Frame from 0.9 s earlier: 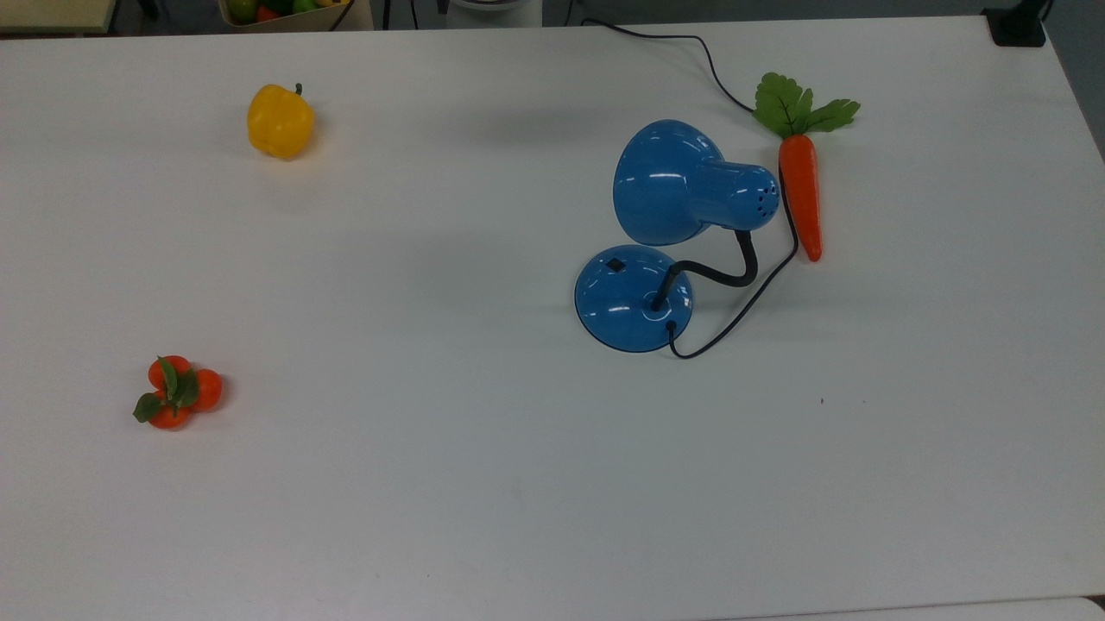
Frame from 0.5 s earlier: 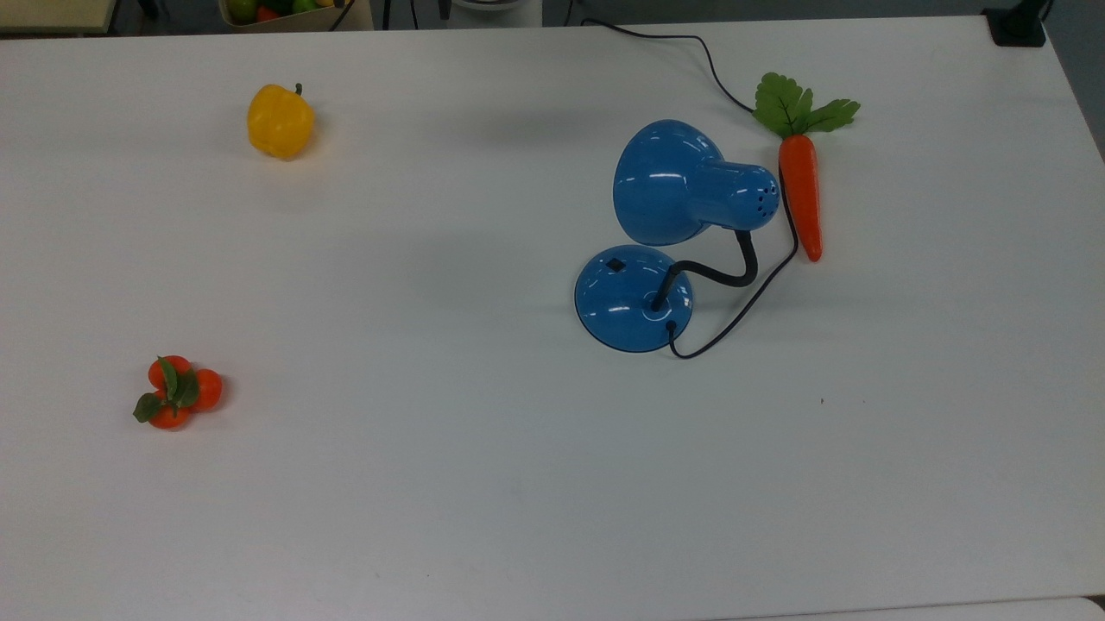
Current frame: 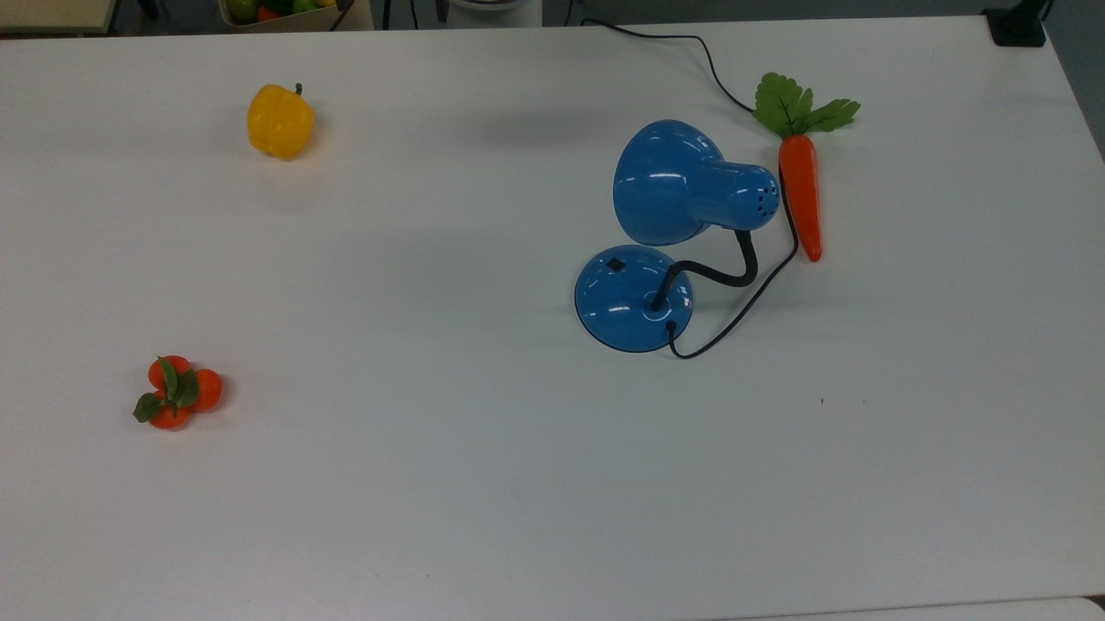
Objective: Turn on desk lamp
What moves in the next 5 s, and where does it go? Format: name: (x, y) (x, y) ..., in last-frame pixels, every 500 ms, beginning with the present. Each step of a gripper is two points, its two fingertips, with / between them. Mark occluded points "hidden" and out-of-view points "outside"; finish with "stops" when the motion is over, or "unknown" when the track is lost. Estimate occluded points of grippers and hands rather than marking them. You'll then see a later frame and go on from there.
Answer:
black robot gripper: outside (380, 26)/(385, 26) (390, 29)/(397, 29) (449, 88)/(457, 88) (519, 149)/(526, 149) (563, 198)/(569, 198) (591, 236)/(598, 235) (615, 256)/(622, 255) (617, 261)/(624, 260) (618, 265)/(626, 263) (621, 269)/(628, 268)

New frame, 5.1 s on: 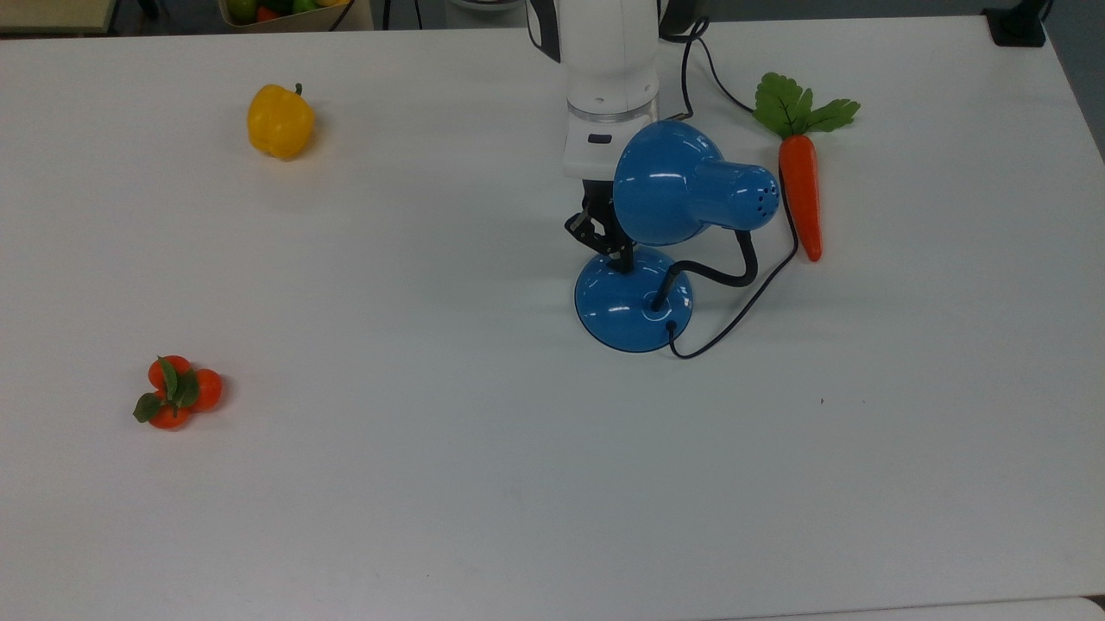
black robot gripper: (622, 271)/(628, 269) (622, 271)/(628, 269) (622, 271)/(628, 269) (620, 269)/(627, 267) (620, 269)/(627, 267) (620, 269)/(627, 268) (620, 271)/(627, 269) (622, 273)/(628, 271) (617, 270)/(624, 268) (553, 232)/(560, 232) (447, 152)/(455, 152)

